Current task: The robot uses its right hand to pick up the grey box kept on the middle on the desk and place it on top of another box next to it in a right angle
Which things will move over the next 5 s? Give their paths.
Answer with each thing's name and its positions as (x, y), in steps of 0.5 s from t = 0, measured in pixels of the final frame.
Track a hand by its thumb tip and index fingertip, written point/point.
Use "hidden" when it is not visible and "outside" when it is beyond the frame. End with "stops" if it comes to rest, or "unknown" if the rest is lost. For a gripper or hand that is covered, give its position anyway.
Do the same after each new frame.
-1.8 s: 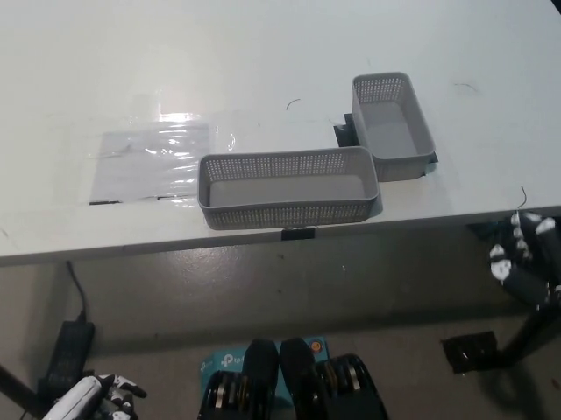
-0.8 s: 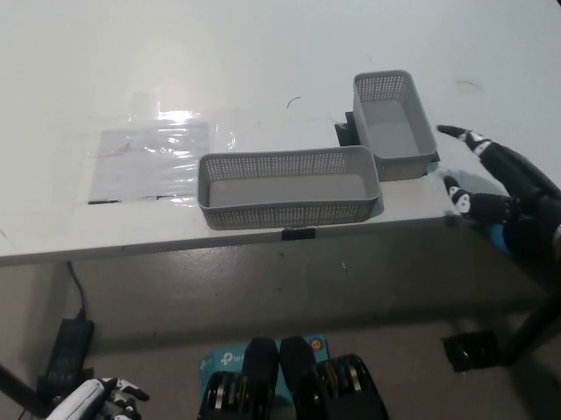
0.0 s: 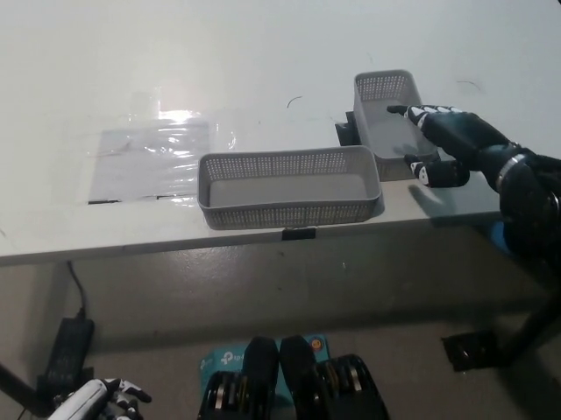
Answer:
shorter grey perforated box: (394, 125) (391, 123) (390, 123) (408, 118) (424, 115) (419, 124) (426, 97) (412, 58) (339, 84) (318, 125) (309, 151)
right robot hand: (406, 157)/(387, 108) (404, 165)/(383, 128) (396, 173)/(374, 142) (396, 173)/(380, 153) (398, 171)/(390, 154) (392, 173)/(385, 147) (394, 146)/(391, 114) (379, 114)/(377, 80) (313, 132)/(308, 105) (291, 163)/(285, 142) (281, 190)/(275, 171)
left robot hand: (141, 418)/(151, 400) (140, 409)/(151, 390) (140, 409)/(151, 389) (140, 405)/(151, 384) (140, 405)/(150, 383) (140, 407)/(150, 385) (139, 408)/(150, 387) (139, 412)/(149, 390) (139, 411)/(149, 390) (140, 409)/(150, 386) (141, 408)/(151, 385)

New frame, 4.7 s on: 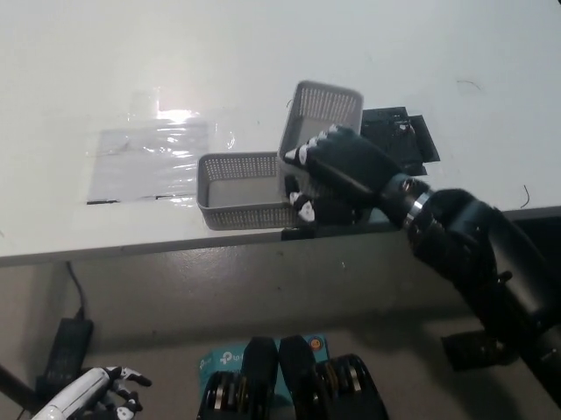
shorter grey perforated box: (318, 143) (303, 156) (298, 163) (289, 160) (267, 161) stops
right robot hand: (289, 177)/(284, 157) (275, 198)/(269, 180) (272, 211)/(264, 193) (277, 215)/(255, 189) (274, 223)/(230, 185) (288, 228)/(237, 189) (288, 240)/(237, 179) (398, 237)/(373, 166) (458, 284)/(448, 258) (469, 312)/(461, 298) (466, 329)/(462, 310)
left robot hand: (140, 408)/(151, 383) (141, 408)/(151, 386) (141, 410)/(152, 389) (142, 412)/(153, 391) (142, 413)/(152, 392) (142, 417)/(152, 395) (139, 418)/(150, 404) stops

